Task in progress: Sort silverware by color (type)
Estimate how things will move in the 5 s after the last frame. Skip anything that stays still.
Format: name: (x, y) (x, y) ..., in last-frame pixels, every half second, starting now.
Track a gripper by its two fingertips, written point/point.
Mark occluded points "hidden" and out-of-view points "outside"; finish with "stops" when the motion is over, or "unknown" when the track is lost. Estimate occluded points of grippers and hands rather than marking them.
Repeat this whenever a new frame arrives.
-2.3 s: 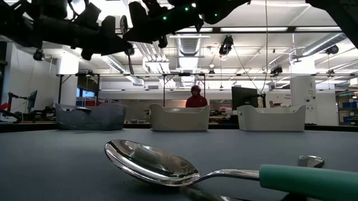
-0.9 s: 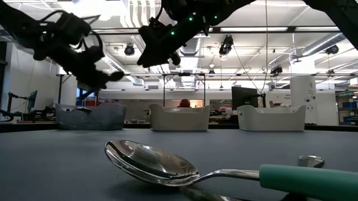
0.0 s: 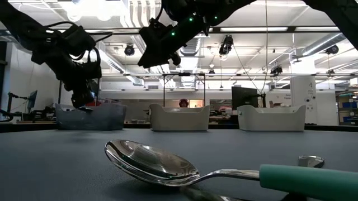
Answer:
green-handled spoon: (242, 173) (242, 173) (242, 173) (242, 173) (242, 173) (242, 173) (248, 162) (256, 149) (260, 130) (244, 88) (254, 82)
robot's left gripper: (90, 99)/(91, 101) (129, 74)/(130, 72) (119, 84)/(119, 79) (131, 39)/(128, 32) outside outside outside outside outside (128, 17)/(128, 11) (118, 34)/(120, 32)
robot's right gripper: (141, 65)/(145, 66) (157, 81)/(162, 83) (199, 101)/(204, 102) (213, 90)/(219, 94) (271, 36)/(282, 55) (275, 109)/(288, 127) outside outside (268, 116)/(269, 117) (229, 78)/(229, 78) (255, 85)/(256, 85)

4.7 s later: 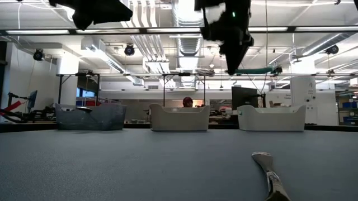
green-handled spoon: (237, 71) (265, 90) (277, 103) hidden hidden hidden hidden hidden hidden hidden hidden
silver metal spoon: (274, 183) (274, 183) (274, 183) (274, 183) (274, 183) (274, 183) (274, 183) (191, 179) (171, 146) (161, 104) (158, 104)
robot's left gripper: (131, 17)/(132, 14) (113, 38)/(115, 36) (116, 44)/(119, 42) (125, 46)/(128, 45) (121, 54)/(122, 52) (118, 41)/(118, 36) outside outside outside outside (64, 22)/(64, 17)
robot's right gripper: (232, 73)/(232, 73) (263, 90)/(264, 90) (271, 104)/(272, 104) (259, 95)/(261, 95) (244, 84)/(241, 86) (270, 100)/(260, 101) (280, 140)/(267, 138) (248, 183)/(242, 181) (246, 162)/(246, 162) (178, 102)/(178, 102) (169, 107)/(169, 107)

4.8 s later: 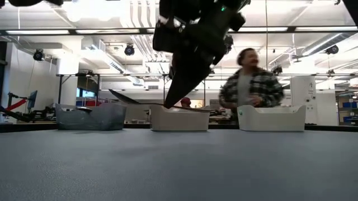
silver metal spoon: (157, 103) (161, 106) (130, 78) (126, 58) (128, 49) (129, 40) (111, 39) (104, 42) (103, 45) (104, 44) (95, 57)
robot's left gripper: (62, 0)/outside (61, 48)/(61, 42) (84, 25)/(82, 19) (86, 34)/(87, 28) (89, 35)/(91, 28) (90, 37)/(92, 30) (90, 36)/(92, 30) (90, 30)/(92, 23) (89, 25)/(92, 21) (89, 22)/(89, 22) (80, 36)/(80, 36)
robot's right gripper: (170, 107)/(170, 107) (169, 108)/(169, 108) (140, 85)/(140, 85) (129, 63)/(129, 63) (127, 49)/(127, 49) (131, 43)/(131, 43) (116, 45)/(116, 45) (109, 47)/(109, 47) (105, 49)/(105, 49) (107, 48)/(109, 48) (130, 33)/(136, 35)

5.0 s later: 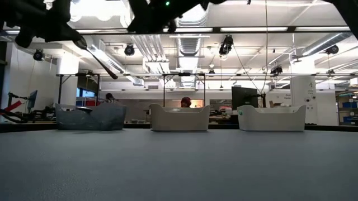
silver metal spoon: (95, 57) (92, 61) (86, 90) hidden hidden hidden hidden hidden hidden hidden hidden
robot's left gripper: (80, 36)/(80, 36) (78, 45)/(78, 45) (77, 79)/(77, 79) (80, 84)/(82, 83) (60, 77)/(68, 76) (65, 69)/(73, 68) (72, 70)/(79, 69) (73, 73)/(80, 72) (73, 75)/(80, 73) (73, 75)/(80, 73) (80, 75)/(87, 74)
robot's right gripper: (130, 33)/(136, 35) (150, 35)/(157, 36) (156, 43)/(162, 45) (156, 44)/(163, 45) (166, 43)/(171, 47) (183, 39)/(187, 43) (206, 63)/(210, 68) (245, 69)/(249, 74) (263, 77)/(267, 82) (272, 80)/(278, 84) (276, 83)/(281, 86)

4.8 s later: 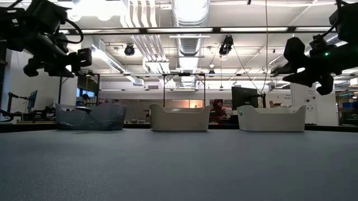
robot's left gripper: (74, 76)/(81, 75) (99, 70)/(104, 67) (110, 74)/(115, 70) (94, 76)/(98, 72) (92, 82)/(96, 76) (92, 79)/(95, 74) (90, 71)/(93, 65) stops

